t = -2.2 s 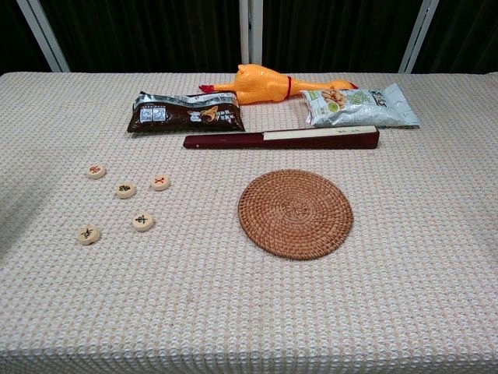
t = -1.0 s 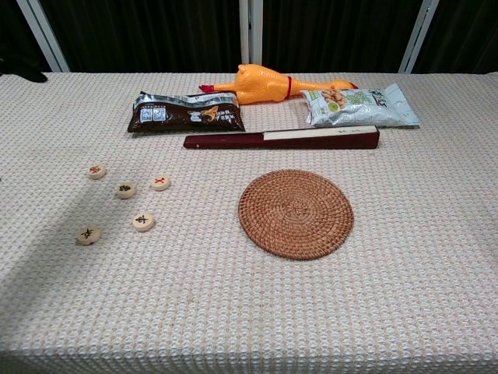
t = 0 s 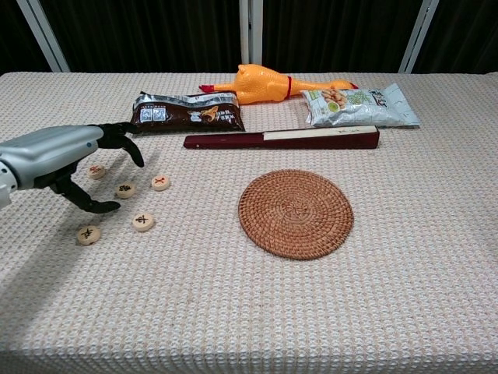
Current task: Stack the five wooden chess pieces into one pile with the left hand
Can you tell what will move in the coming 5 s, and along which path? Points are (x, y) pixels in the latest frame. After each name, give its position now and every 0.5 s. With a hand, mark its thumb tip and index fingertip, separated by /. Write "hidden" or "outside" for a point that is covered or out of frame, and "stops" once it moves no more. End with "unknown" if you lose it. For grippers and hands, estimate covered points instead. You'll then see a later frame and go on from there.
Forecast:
wooden chess piece with dense black character: (125, 190) (125, 190) (124, 191) (121, 182) (107, 171) (95, 166) (95, 166) (95, 166) hidden (95, 167) (95, 167)
left robot hand: (118, 205)/(142, 164) (121, 202)/(135, 178) (123, 202)/(131, 183) (120, 192)/(127, 174) (106, 180)/(113, 163) (94, 175)/(101, 158) (94, 175)/(101, 159) (93, 175)/(104, 154) (126, 181)/(142, 155) (150, 190)/(163, 168) (153, 193)/(164, 174)

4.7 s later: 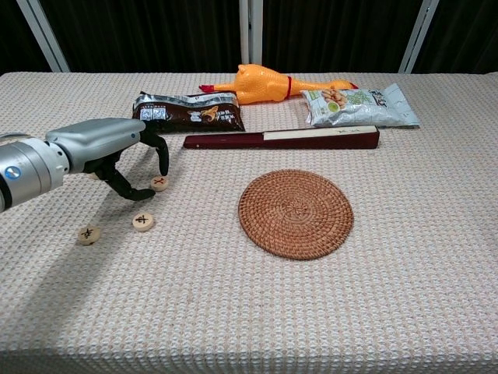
wooden chess piece with red character: (160, 183) (159, 183) (152, 180) (125, 161) (104, 162) (94, 161) (96, 160) (98, 160) (98, 160) (97, 162) (97, 164)
left robot hand: (153, 192)/(164, 174) (153, 193)/(163, 175) (150, 189)/(157, 172) (123, 168)/(130, 152) (102, 169)/(108, 154) (92, 169)/(99, 153) (92, 167)/(102, 151) (86, 159)/(103, 140) (81, 155)/(106, 141) (81, 158)/(106, 152) (84, 159)/(109, 149)

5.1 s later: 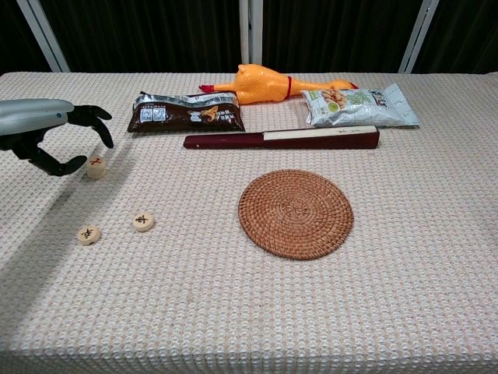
left robot hand: (85, 158)/(111, 146) (100, 185)/(127, 118) (107, 178)/(129, 114) (102, 174)/(123, 111) (99, 171)/(120, 109) (94, 187)/(120, 128) (62, 244)/(96, 181) (73, 245)/(94, 203) (80, 250)/(95, 214) (79, 250)/(89, 217) (82, 249)/(91, 217)

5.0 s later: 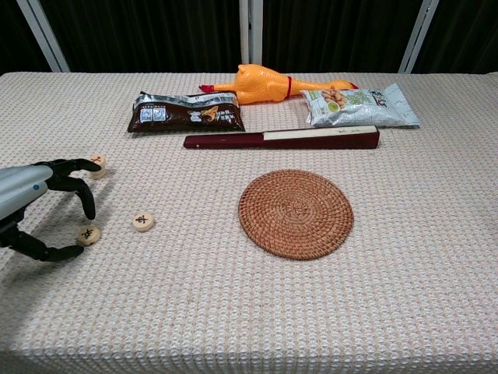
wooden chess piece with black character: (89, 235) (89, 235) (90, 235) (82, 227) (75, 196) (82, 155) (82, 149) (86, 154) (88, 156) (91, 156) (96, 155)
left robot hand: (82, 249)/(91, 217) (86, 247)/(93, 221) (88, 246)/(93, 224) (79, 238)/(83, 216) (73, 206)/(75, 184) (80, 164)/(82, 144) (81, 157)/(81, 139) (84, 162)/(85, 144) (86, 164)/(86, 147) (88, 164)/(89, 147) (88, 160)/(92, 141)

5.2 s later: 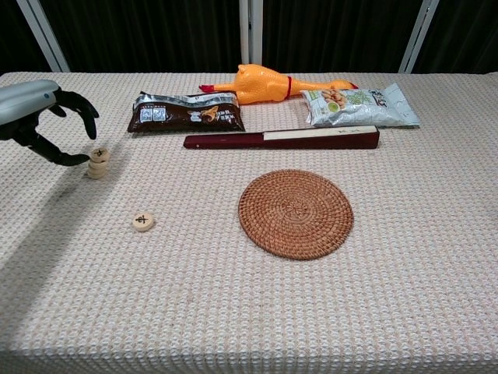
left robot hand: (88, 157)/(93, 138) (105, 144)/(121, 86) (131, 140)/(122, 132) (133, 147)/(118, 148) (130, 151)/(114, 156) (128, 153)/(112, 161) (125, 156)/(109, 162) (128, 156)/(118, 151) (123, 198)/(138, 168) (123, 227)/(147, 194) (133, 228)/(148, 209)

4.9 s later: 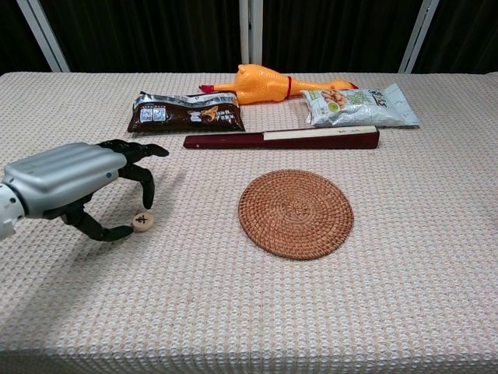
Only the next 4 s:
wooden chess piece with black character: (143, 222) (143, 222) (138, 211) (108, 172) (82, 142) (87, 147) (86, 150) stops
left robot hand: (132, 229)/(148, 207) (136, 229)/(149, 212) (132, 221)/(144, 202) (103, 182)/(112, 163) (78, 151)/(86, 134) (83, 155)/(91, 139) (82, 158)/(90, 142) (82, 160)/(91, 144) (51, 146)/(76, 100)

